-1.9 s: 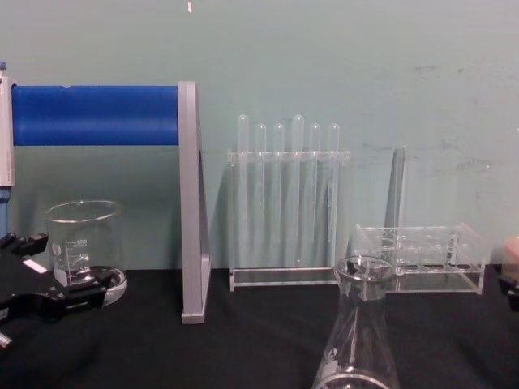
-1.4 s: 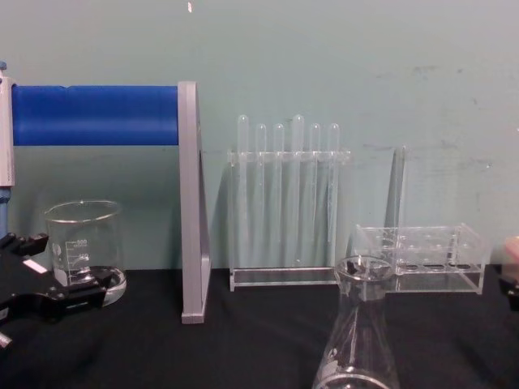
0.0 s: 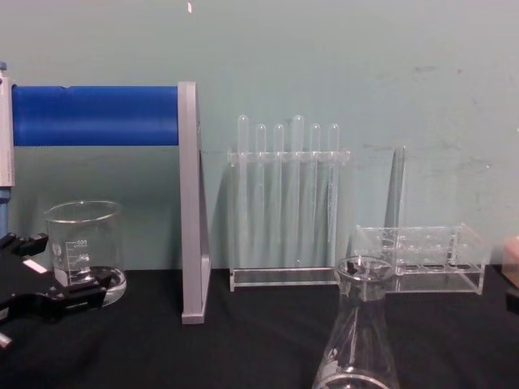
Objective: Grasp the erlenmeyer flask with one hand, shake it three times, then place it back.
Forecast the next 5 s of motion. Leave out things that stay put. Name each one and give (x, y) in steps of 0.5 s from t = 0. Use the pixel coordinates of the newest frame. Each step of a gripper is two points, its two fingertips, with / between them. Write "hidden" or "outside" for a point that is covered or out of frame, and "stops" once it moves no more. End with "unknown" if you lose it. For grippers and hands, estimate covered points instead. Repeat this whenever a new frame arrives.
glass Erlenmeyer flask: (358, 357) (358, 357) (358, 357) (358, 357) (358, 357) (358, 357) (358, 357) (358, 356) (365, 341) (379, 297) (388, 287)
robot's right gripper: (512, 295)/outside (452, 307)/(507, 273) (396, 313)/(445, 278) (352, 316)/(399, 279) (330, 310)/(378, 275) (321, 303)/(370, 271) (323, 302)/(369, 272) (334, 294)/(359, 278) (338, 289)/(361, 274) (358, 229)/(382, 216) (369, 218)/(394, 206)

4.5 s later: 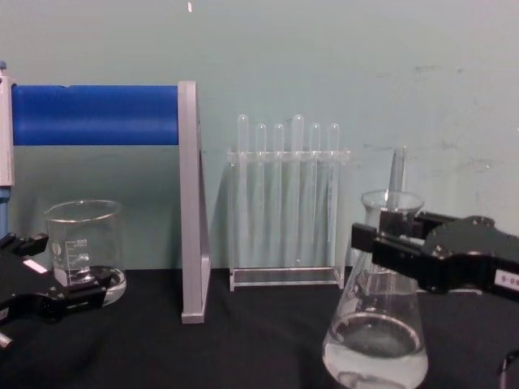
glass Erlenmeyer flask: (379, 297) (388, 287) (373, 290) (331, 299) (263, 330) (319, 303) (418, 267) (462, 254) (430, 265) (348, 293) (322, 306)
robot's right gripper: (358, 229)/(382, 216) (369, 218)/(394, 206) (367, 215)/(392, 203) (313, 228)/(340, 215) (232, 254)/(261, 236) (280, 236)/(308, 222) (414, 194)/(442, 187) (473, 186)/(503, 181) (418, 200)/(446, 193) (322, 221)/(349, 210) (264, 247)/(293, 231)

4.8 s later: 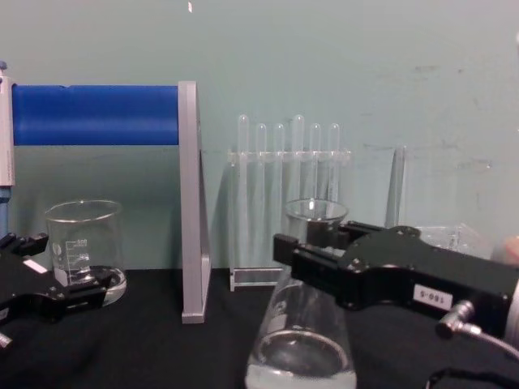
glass Erlenmeyer flask: (305, 314) (347, 295) (388, 277) (421, 262) (418, 266) (395, 278) (341, 302) (309, 315) (367, 284) (437, 263) (474, 259)
robot's right gripper: (279, 240)/(307, 226) (259, 249)/(287, 233) (329, 220)/(357, 208) (421, 194)/(449, 187) (448, 191)/(477, 185) (365, 212)/(393, 202) (289, 242)/(317, 227) (273, 246)/(301, 230) (342, 216)/(370, 204) (423, 198)/(451, 190) (459, 195)/(488, 189)

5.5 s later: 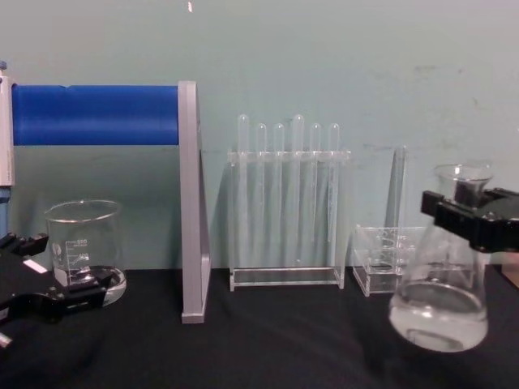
glass Erlenmeyer flask: (444, 263) (389, 285) (375, 287) (376, 289) (375, 313) (368, 334) (366, 344) stops
robot's right gripper: (428, 197)/(456, 189) (368, 217)/(395, 206) (353, 217)/(380, 206) (355, 220)/(382, 209) (352, 247)/(379, 236) (344, 271)/(371, 259) (341, 281)/(368, 269) (341, 286)/(367, 273) (340, 288)/(368, 274) (328, 296)/(380, 271) (326, 296)/(383, 269)

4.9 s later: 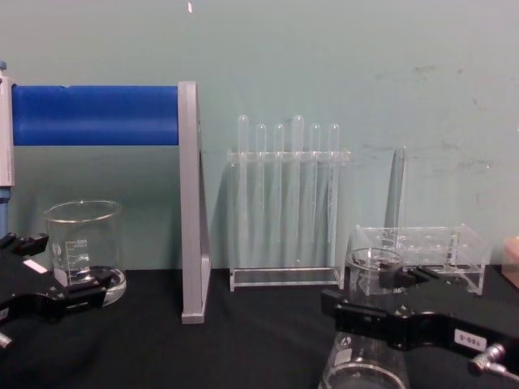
robot's right gripper: (326, 297)/(383, 269) (337, 302)/(393, 272) (366, 320)/(422, 287) (415, 328)/(472, 298) (461, 298)/outside (464, 282)/outside (466, 278)/outside stops

